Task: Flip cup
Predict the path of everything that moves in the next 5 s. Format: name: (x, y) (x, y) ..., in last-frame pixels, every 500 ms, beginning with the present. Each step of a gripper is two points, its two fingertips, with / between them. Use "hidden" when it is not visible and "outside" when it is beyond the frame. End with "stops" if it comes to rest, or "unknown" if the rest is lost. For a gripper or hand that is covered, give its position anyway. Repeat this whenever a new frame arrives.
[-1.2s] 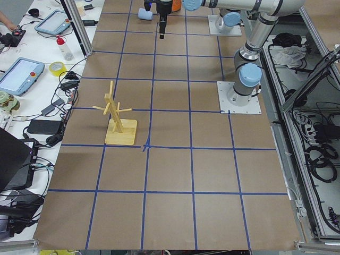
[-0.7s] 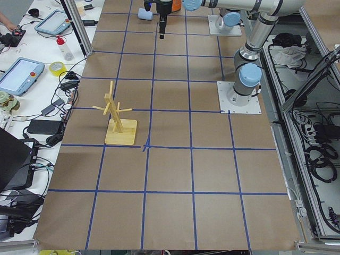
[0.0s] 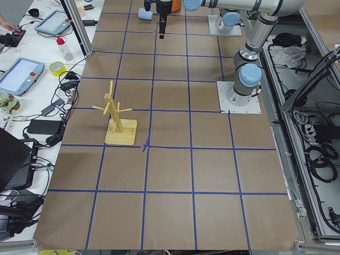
light blue cup: (145, 14) (145, 14) (145, 14) (145, 14) (145, 14) (144, 15) (142, 17) (140, 20) (144, 32) (147, 43) (150, 55)
robot's right gripper: outside outside (145, 6)/(148, 0) (145, 14)/(148, 8) (145, 17)/(147, 11) (144, 18)/(146, 13) (141, 16)/(143, 11) (141, 27)/(139, 21) (146, 43)/(140, 37) (150, 52)/(140, 48) (155, 57)/(145, 55)

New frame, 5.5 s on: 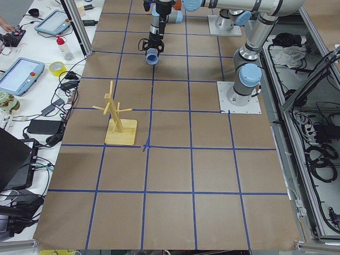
robot's left gripper: (161, 40)/(162, 30) (161, 40)/(162, 30) (160, 39)/(161, 30) (159, 39)/(159, 29) (160, 41)/(161, 31) (159, 41)/(160, 31) (159, 42)/(160, 32) (159, 43)/(159, 32) (154, 51)/(153, 37) (149, 58)/(148, 43) (152, 59)/(151, 45)
robot's right gripper: (157, 57)/(147, 56) (157, 42)/(144, 39) (154, 5)/outside outside outside outside outside outside outside outside outside

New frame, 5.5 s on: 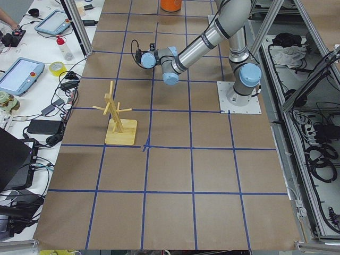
light blue cup: hidden hidden hidden hidden hidden (149, 57) (143, 63) (137, 70) (133, 76) (129, 81) (127, 85)
robot's left gripper: (153, 61)/(153, 48) (151, 60)/(151, 47) (151, 60)/(151, 48) (151, 60)/(151, 47) (151, 56)/(150, 49) (150, 50)/(150, 49) (146, 46)/(146, 45) (139, 60)/(139, 60) (131, 71)/(131, 71) (129, 77)/(130, 77) (130, 79)/(130, 79)

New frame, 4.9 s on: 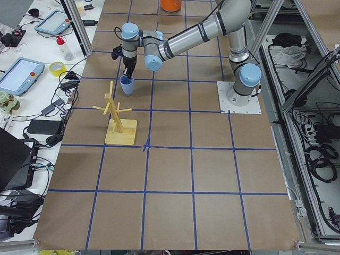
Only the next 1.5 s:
robot's left gripper: (130, 79)/(130, 78) (130, 81)/(132, 78) (128, 76)/(133, 67) (139, 54)/(144, 44)

